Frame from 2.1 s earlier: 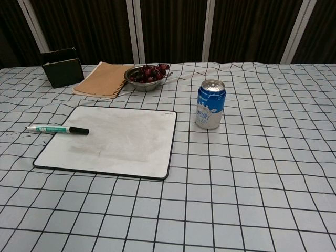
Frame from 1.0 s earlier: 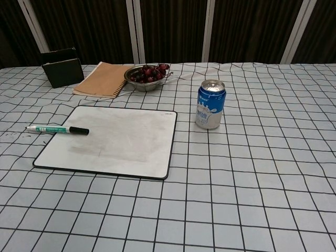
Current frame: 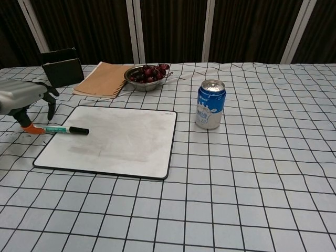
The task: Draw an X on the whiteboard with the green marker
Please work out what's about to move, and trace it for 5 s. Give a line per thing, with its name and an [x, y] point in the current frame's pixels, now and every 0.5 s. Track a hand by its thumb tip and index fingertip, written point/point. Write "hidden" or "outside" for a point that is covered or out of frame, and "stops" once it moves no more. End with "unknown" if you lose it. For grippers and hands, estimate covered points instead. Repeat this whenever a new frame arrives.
green marker with black cap: [58, 130] [58, 130] [66, 118] [87, 95] [117, 90] [136, 101] [143, 108] [143, 110] [128, 105] [119, 77] [134, 90]
robot hand with orange thumb: [44, 131]/[50, 119] [58, 136]/[64, 125] [66, 123]/[69, 114] [88, 100]/[89, 89] [119, 94]/[117, 82] [138, 106]/[136, 94] [145, 113]/[142, 101] [143, 116]/[141, 103] [128, 109]/[127, 98] [121, 81]/[118, 69] [137, 94]/[134, 83]

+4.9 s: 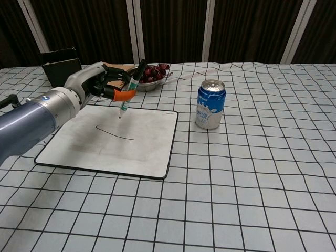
green marker with black cap: [132, 88] [141, 97] [143, 99] [143, 104] [127, 114] [107, 96] [123, 74] [137, 96] [143, 102] [146, 105] [146, 104]
robot hand with orange thumb: [135, 92]/[132, 81] [143, 100]/[140, 90] [145, 102]/[143, 92] [144, 108]/[143, 98] [129, 118]/[127, 108] [110, 100]/[108, 89] [126, 77]/[122, 66] [140, 99]/[137, 88] [146, 105]/[143, 95] [150, 108]/[146, 98] [150, 107]/[146, 98]

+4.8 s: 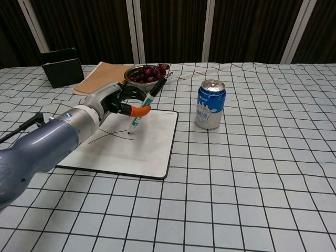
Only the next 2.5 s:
green marker with black cap: [147, 106] [146, 102] [143, 77] [119, 74] [91, 94] [73, 111]
robot hand with orange thumb: [150, 108]/[147, 99] [149, 105]/[146, 96] [146, 81]/[143, 71] [121, 79]/[121, 69] [91, 100]/[93, 90] [71, 115]/[75, 107]

